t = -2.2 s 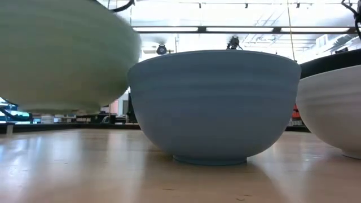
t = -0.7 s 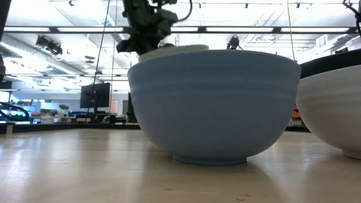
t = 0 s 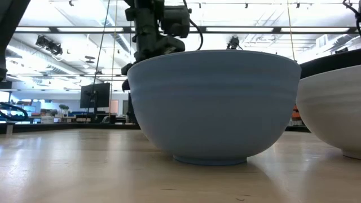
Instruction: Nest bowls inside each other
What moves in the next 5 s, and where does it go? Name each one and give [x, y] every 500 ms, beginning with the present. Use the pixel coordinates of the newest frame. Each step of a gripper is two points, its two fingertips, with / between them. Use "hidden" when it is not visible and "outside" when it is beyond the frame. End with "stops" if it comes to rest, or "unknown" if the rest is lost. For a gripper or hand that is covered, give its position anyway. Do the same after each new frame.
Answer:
robot's left gripper: [153, 95]/[154, 95] [153, 94]/[154, 93] [152, 91]/[154, 90] [155, 68]/[158, 66] [143, 47]/[145, 45] [128, 25]/[129, 23] outside outside outside stops
robot's right gripper: outside outside outside outside outside outside/[282, 6] [268, 30]/[263, 42] [241, 64]/[239, 73] [225, 83]/[225, 89] [233, 98]/[232, 104] [236, 79]/[235, 86]

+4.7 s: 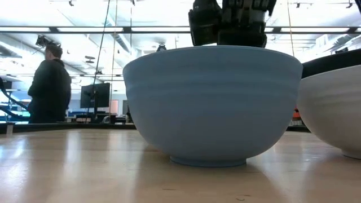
blue bowl: [213, 104] [213, 104] [216, 100] [220, 97] [229, 83] [247, 52] [265, 21] [293, 0] hidden hidden [357, 20]
robot's right gripper: [232, 88]/[231, 94] [237, 76]/[235, 83] [234, 79]/[232, 86] [242, 93]/[239, 99] [246, 126]/[243, 129] [237, 113]/[236, 113] [207, 57]/[207, 57] [278, 31]/[278, 31] [302, 3]/[302, 3] [340, 11]/[340, 11] outside

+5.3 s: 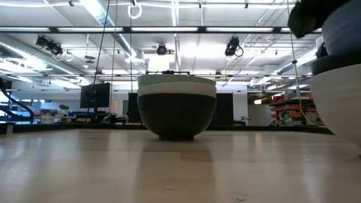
blue bowl: [360, 46] [360, 60] [360, 60] [360, 56] [360, 61] [360, 60] [360, 53] [360, 60] [360, 60] [360, 61] [360, 63]
robot's left gripper: outside outside outside [120, 13]/[121, 12] [121, 15]/[122, 13] [121, 15]/[122, 13] [121, 15]/[122, 14] [121, 14]/[122, 14] [124, 18]/[125, 17] [125, 22]/[126, 21] [125, 22]/[126, 21]
robot's right gripper: outside outside outside outside outside outside/[353, 72] [360, 67]/[360, 68] outside outside outside outside

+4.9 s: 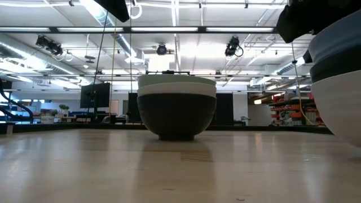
white bowl: [360, 112] [360, 111] [360, 111] [360, 111] [360, 111] [360, 111] [360, 110] [360, 110] [360, 109] [342, 71] [309, 36]
black bowl: [360, 88] [360, 87] [360, 87] [360, 87] [360, 87] [360, 87] [360, 87] [360, 86] [360, 85] [342, 47] [309, 14]
robot's left gripper: [125, 22]/[126, 21] [125, 22]/[126, 21] [125, 22]/[126, 21] [124, 22]/[125, 21] [124, 22]/[125, 21] [123, 23]/[124, 21] [122, 23]/[123, 22] [122, 23]/[123, 22] [122, 23]/[123, 22] [122, 23]/[122, 23] [111, 34]/[112, 34]
robot's right gripper: outside [350, 45]/[339, 55] [343, 52]/[334, 60] [341, 53]/[332, 61] [348, 68]/[337, 75] [347, 70]/[336, 77] outside/[348, 98] outside/[360, 118] outside/[360, 114] [344, 102]/[337, 104] [279, 48]/[276, 52]

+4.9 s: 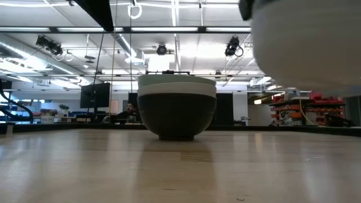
green bowl: [177, 98] [177, 98] [177, 98] [177, 98] [177, 98] [177, 98] [182, 98] [203, 97] [212, 96] [213, 96] [219, 96]
white bowl: [327, 41] [236, 17] [223, 24] [243, 24] [280, 0] [294, 0] [291, 0] [288, 0] [278, 0] [258, 5] [249, 28]
black bowl: [326, 17] [241, 1] [230, 9] [249, 7] hidden hidden hidden hidden hidden hidden hidden
white bowl: [177, 106] [177, 106] [177, 106] [177, 106] [177, 106] [177, 106] [182, 106] [203, 105] [212, 104] [213, 104] [219, 104]
black bowl: [177, 116] [177, 116] [177, 116] [177, 116] [177, 116] [177, 116] [182, 116] [203, 116] [212, 116] [213, 116] [218, 116]
robot's left gripper: [111, 32]/[112, 32] [108, 42]/[109, 42] [96, 54]/[96, 54] [115, 65]/[115, 65] [103, 107]/[103, 107] [100, 125]/[100, 125] [109, 123]/[109, 123] [131, 129]/[131, 129] [137, 114]/[137, 114] [130, 79]/[132, 79] [122, 72]/[123, 72]
robot's right gripper: [295, 58]/[292, 62] [234, 31]/[233, 34] [223, 35]/[223, 37] [236, 34]/[236, 37] outside/[264, 2] outside outside outside outside [250, 3]/[248, 7] [232, 29]/[232, 32]

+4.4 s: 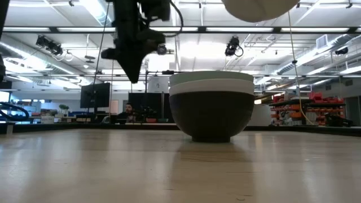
green bowl: [212, 96] [217, 96] [223, 95] [229, 94] [232, 93] [233, 92] [234, 91] [232, 90] [236, 98] stops
blue bowl: hidden hidden hidden [234, 48] [237, 49] [237, 51] [236, 52] [235, 54] [236, 68] stops
white bowl: [259, 0] [250, 23] [241, 47] [232, 70] [236, 71] [236, 73] [235, 76] [234, 76] [236, 92] stops
black bowl: hidden hidden hidden [234, 57] [237, 58] [237, 60] [236, 62] [235, 63] [236, 79] stops
white bowl: [212, 104] [217, 104] [223, 104] [229, 104] [233, 104] [234, 104] [234, 103] [232, 101] [236, 105] stops
black bowl: [212, 116] [217, 116] [223, 116] [228, 116] [233, 116] [234, 115] [234, 115] [232, 114] [236, 116] stops
robot's left gripper: [134, 84]/[135, 84] [123, 72]/[123, 72] [117, 72]/[118, 72] [118, 72]/[119, 72] [119, 72]/[120, 72] [121, 72]/[121, 72] [122, 72]/[123, 72] [122, 72]/[123, 72] [122, 72]/[123, 72] [123, 73]/[124, 73] [130, 71]/[131, 71]
robot's right gripper: [254, 0]/[252, 5] [236, 22]/[235, 25] [225, 60]/[224, 63] [227, 75]/[227, 78] [231, 76]/[231, 78] [233, 82]/[233, 84] [231, 81]/[230, 84] [231, 80]/[231, 87] [234, 70]/[234, 77] [238, 46]/[237, 55] outside/[246, 6]

